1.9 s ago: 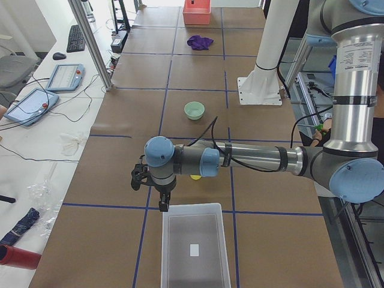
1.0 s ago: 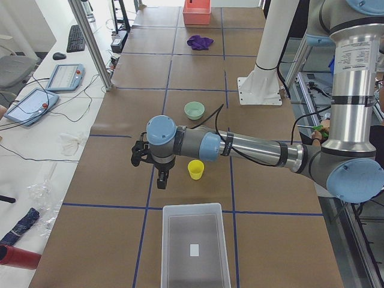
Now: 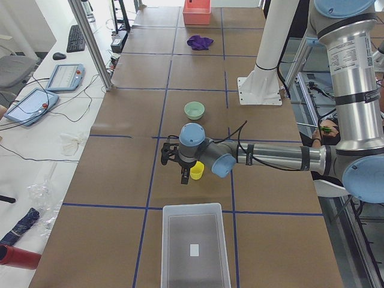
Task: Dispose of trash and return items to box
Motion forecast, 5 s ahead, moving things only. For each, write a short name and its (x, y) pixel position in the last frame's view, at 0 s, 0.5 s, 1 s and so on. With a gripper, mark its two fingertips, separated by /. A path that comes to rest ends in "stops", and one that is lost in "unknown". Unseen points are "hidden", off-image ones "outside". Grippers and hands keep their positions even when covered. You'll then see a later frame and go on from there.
yellow cup: (196, 170) (196, 170) (196, 170) (196, 170) (196, 170) (195, 169) (193, 165) (192, 162) (190, 159) (189, 157) (183, 159)
robot's left gripper: (184, 181)/(186, 162) (189, 183)/(191, 165) (192, 183)/(194, 166) (194, 184)/(195, 168) (194, 183)/(195, 171) (194, 179)/(195, 174) (193, 171)/(193, 171) (193, 166)/(193, 165) (193, 161)/(193, 160) (189, 162)/(189, 162) (181, 163)/(182, 163)
robot's right gripper: (192, 4)/outside (192, 4)/outside (191, 4)/outside (191, 4)/outside (191, 4)/outside (191, 4)/outside (190, 3)/outside (191, 6)/(191, 2) (191, 18)/(191, 14) (193, 33)/(193, 29) (196, 41)/(196, 36)

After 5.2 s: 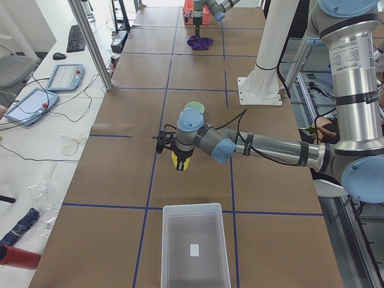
yellow cup: (181, 160) (178, 171) (177, 184) (179, 199) (182, 210) (186, 216) (191, 222) (193, 224) stops
purple cloth: (200, 43) (200, 43) (199, 42) (198, 38) (196, 31) (193, 20) (190, 10) (189, 5) (188, 2) stops
robot's left gripper: (180, 166)/(180, 166) (176, 176)/(176, 176) (174, 189)/(174, 188) (174, 202)/(175, 201) (180, 220)/(181, 219) (184, 232)/(184, 232) (186, 231)/(186, 231) (189, 226)/(190, 226) (188, 232)/(191, 221) (178, 221)/(186, 200) (169, 203)/(177, 183)
robot's right gripper: (198, 42)/(198, 38) (199, 44)/(199, 40) (201, 41)/(201, 41) (200, 35)/(200, 34) (196, 27)/(196, 26) (193, 19)/(193, 18) (191, 2)/(191, 2) outside outside outside outside

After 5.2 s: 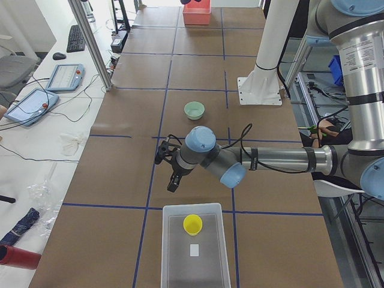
light green bowl: (194, 110) hidden hidden hidden hidden (194, 110) (193, 106) (193, 102) (187, 96) (175, 102) (168, 127)
purple cloth: (187, 0) (191, 3) (194, 7) (197, 10) stops
robot's left gripper: (169, 188)/(177, 170) (170, 157)/(175, 140) (172, 139)/(176, 123) (180, 127)/(182, 112) (189, 122)/(189, 109) (195, 122)/(194, 110) (195, 122)/(194, 113) (195, 117)/(195, 117) (189, 106)/(189, 106) (175, 110)/(175, 109) (168, 121)/(168, 121)
robot's right gripper: outside outside outside (191, 1)/outside (188, 5)/(188, 1) (187, 9)/(187, 4) (186, 8)/(186, 3) (186, 7)/(186, 3) (186, 8)/(186, 3) (187, 9)/(188, 4) (188, 9)/(188, 5)

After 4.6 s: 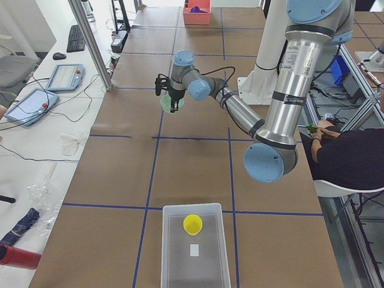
light green bowl: (172, 103) (166, 135) (161, 167) (163, 201) (185, 241) (193, 264) (194, 271) stops
robot's left gripper: (173, 112)/(173, 112) (166, 126)/(166, 125) (156, 159)/(156, 158) (154, 218)/(154, 218) (181, 263)/(182, 262) (190, 272)/(191, 270) (183, 275)/(188, 258) (163, 254)/(171, 229) (165, 222)/(171, 199) (168, 207)/(172, 186) (168, 208)/(172, 187)

